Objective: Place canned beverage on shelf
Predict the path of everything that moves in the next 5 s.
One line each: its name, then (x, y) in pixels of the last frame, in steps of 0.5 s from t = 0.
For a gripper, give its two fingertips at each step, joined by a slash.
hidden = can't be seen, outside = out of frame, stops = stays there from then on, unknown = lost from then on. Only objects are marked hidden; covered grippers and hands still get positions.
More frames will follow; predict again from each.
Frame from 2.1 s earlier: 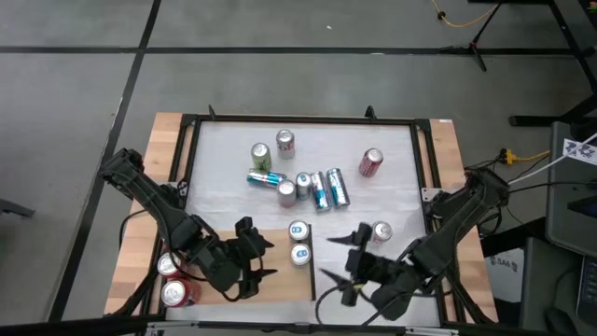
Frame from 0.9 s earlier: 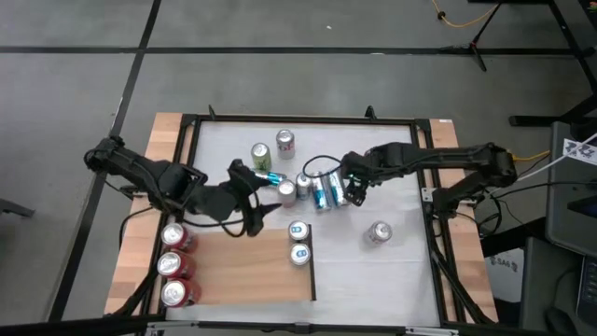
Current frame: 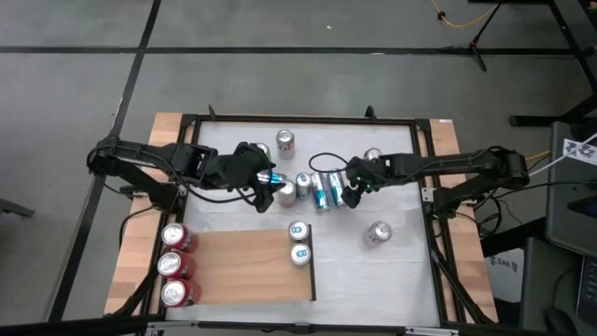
slim blue and silver can: (338, 188) (338, 188) (338, 188) (338, 188) (337, 188) (336, 188) (339, 190) (355, 207) (377, 235) (398, 263) (415, 282)
robot's right gripper: (343, 192)/(355, 180) (341, 189)/(353, 176) (341, 194)/(354, 182) (339, 193)/(353, 184) (334, 198)/(348, 189) (338, 199)/(348, 193) (343, 209)/(352, 201) (354, 212)/(363, 204) (373, 239)/(385, 232) (402, 278)/(414, 268) (417, 301)/(429, 290)

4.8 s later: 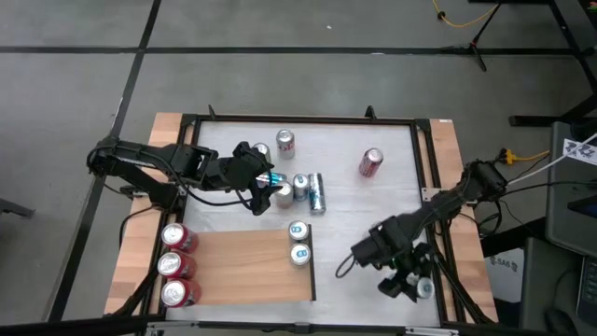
slim blue and silver can: (414, 283) (417, 280) (413, 278) (410, 278) (406, 277) (400, 278) (398, 273) (393, 272) (392, 273) (392, 273) hidden
robot's right gripper: (416, 299)/(427, 288) (421, 295)/(432, 285) (419, 295)/(431, 284) (417, 295)/(430, 283) (411, 293)/(423, 281) (403, 291)/(414, 277) (401, 280)/(412, 266) (387, 271)/(397, 255) (394, 263)/(398, 244) (400, 257)/(405, 238) (399, 279)/(395, 259)

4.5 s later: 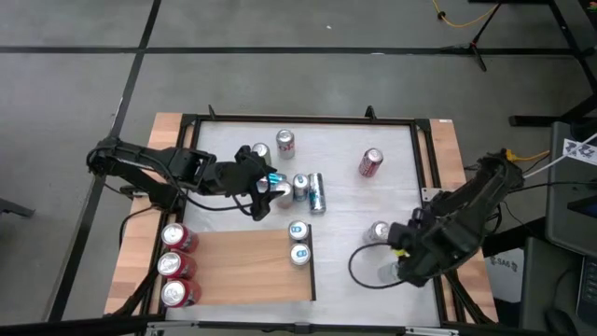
robot's right gripper: (400, 258)/(405, 239) (399, 279)/(394, 258) (403, 281)/(394, 262) (404, 279)/(396, 261) (401, 280)/(394, 262) (398, 280)/(398, 263) (394, 279)/(404, 267) (393, 276)/(407, 270) (393, 276)/(407, 271) (389, 277)/(410, 269) (386, 276)/(407, 267)

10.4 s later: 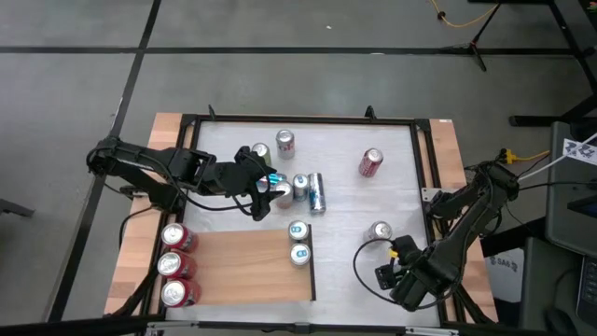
slim blue and silver can: (392, 273) (392, 274) (393, 274) (393, 274) (393, 274) (393, 274) (393, 274) (393, 274) (393, 274) (393, 280) (385, 291)
robot's right gripper: (387, 276)/(411, 270) (394, 272)/(412, 257) (399, 284)/(401, 257) (404, 291)/(401, 263) (397, 292)/(396, 264) (399, 294)/(397, 267) (401, 284)/(399, 257) (398, 284)/(398, 258) (397, 288)/(396, 261) (394, 287)/(394, 272) (382, 294)/(383, 277)

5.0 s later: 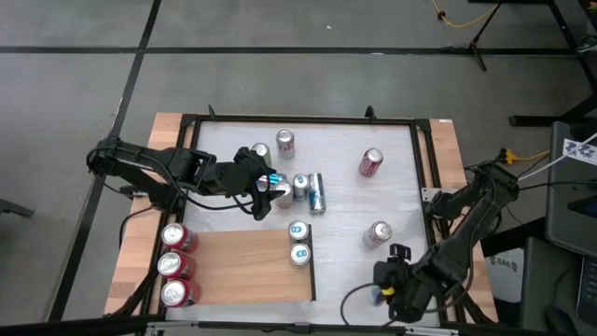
slim blue and silver can: (385, 291) (349, 287) (321, 280) (318, 275) (312, 283) (312, 283) (312, 282) (312, 282) (311, 281) (309, 280) (305, 279)
robot's left gripper: (277, 172)/(285, 191) (266, 183)/(272, 203) (257, 217)/(258, 239) (272, 254)/(271, 278) (284, 270)/(286, 292) (286, 270)/(292, 290) stops
robot's right gripper: (382, 294)/(383, 277) (357, 284)/(358, 267) (325, 281)/(326, 262) (321, 279)/(321, 259) (316, 285)/(317, 265) (315, 283)/(316, 264) (314, 284)/(315, 265) (315, 285)/(316, 266) (314, 286)/(315, 266) (314, 290)/(315, 264) (317, 292)/(318, 267)

